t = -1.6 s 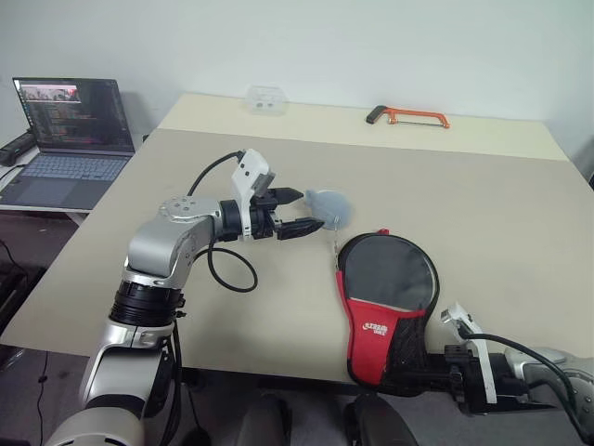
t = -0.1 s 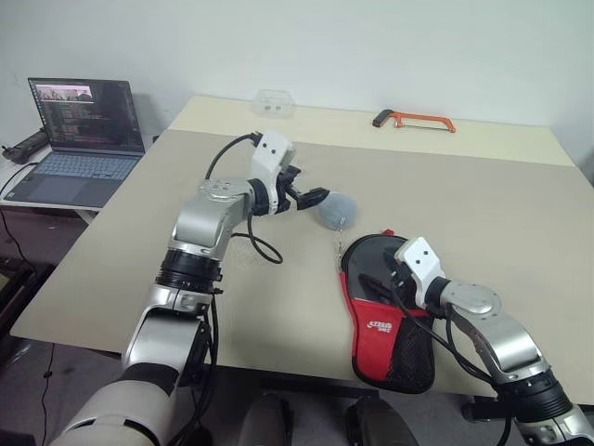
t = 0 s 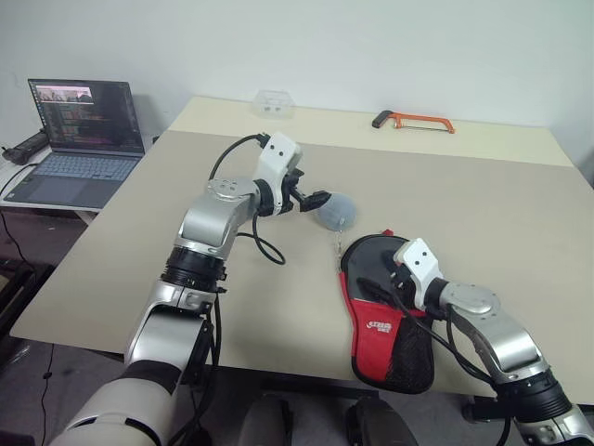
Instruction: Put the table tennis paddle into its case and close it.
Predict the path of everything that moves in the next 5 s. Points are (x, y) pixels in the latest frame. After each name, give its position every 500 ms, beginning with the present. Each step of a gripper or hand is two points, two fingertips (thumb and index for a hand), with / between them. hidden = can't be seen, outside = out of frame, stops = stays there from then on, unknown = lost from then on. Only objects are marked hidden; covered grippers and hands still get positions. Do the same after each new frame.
blue plush whale zipper charm: (334, 210) (335, 211) (336, 213) (337, 206) (340, 195) (363, 188) (392, 180) (397, 201) (402, 220) (411, 215) (414, 213)
white handheld controller: hidden hidden hidden hidden hidden hidden (44, 198) (25, 257) (6, 297) hidden hidden
left gripper: (304, 173)/(331, 194) (316, 184)/(341, 205) (328, 195)/(351, 215) (335, 195)/(351, 209) (341, 188)/(351, 198) (365, 180)/(374, 193) (393, 170)/(399, 188) (398, 190)/(404, 210) (397, 210)/(404, 238) (386, 209)/(400, 246) (351, 208)/(367, 247)
right gripper: (382, 256)/(357, 280) (376, 257)/(352, 284) (370, 259)/(347, 288) (368, 260)/(346, 289) (368, 261)/(346, 289) (369, 265)/(348, 292) (370, 269)/(350, 296) (367, 271)/(347, 297) stops
human hand: outside outside outside outside outside outside (46, 238)/(82, 188) (22, 277)/(71, 237) (3, 297)/(56, 270) outside outside

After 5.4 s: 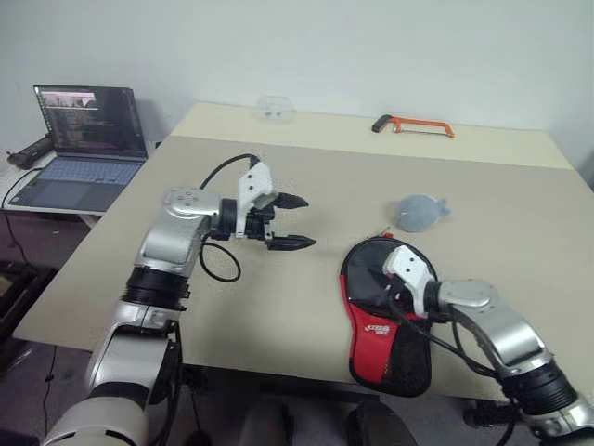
blue plush whale zipper charm: (420, 213) (423, 209) (421, 207) (419, 208) (412, 211) (433, 210) (466, 208) (499, 218) (524, 268) (523, 315) (494, 347)
left gripper: (309, 203)/(316, 242) (347, 212)/(360, 249) (385, 231)/(405, 266) (380, 240)/(404, 272) (380, 238)/(404, 269) (379, 238)/(403, 267) (378, 237)/(401, 266) (377, 237)/(401, 265) (379, 238)/(403, 267) stops
right gripper: (368, 269)/(350, 299) (424, 206)/(402, 236) (448, 154)/(425, 170) (421, 186)/(411, 184) (406, 204)/(399, 199) (426, 206)/(420, 204) (462, 202)/(457, 205) (496, 210)/(492, 218) (524, 257)/(516, 268) (525, 303)/(516, 318) (495, 333)/(489, 355)

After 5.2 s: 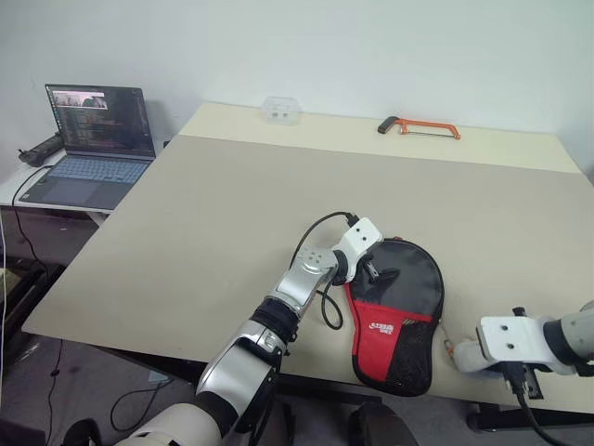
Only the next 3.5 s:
blue plush whale zipper charm: (481, 356) (474, 383) (467, 409) (465, 418) (477, 374) (489, 342) (491, 332) (493, 322)
left gripper: (379, 242)/(401, 271) (379, 242)/(401, 271) (379, 242)/(400, 271) (378, 242)/(399, 271) (375, 242)/(396, 271) (354, 239)/(374, 269) (301, 219)/(319, 251) (248, 199)/(264, 234)
right gripper: (482, 342)/(477, 366) (474, 368)/(473, 395) (467, 393)/(469, 424) (462, 400)/(468, 435) (463, 352)/(473, 394) (478, 299)/(494, 349) (509, 252)/(511, 291) (541, 205)/(527, 232)

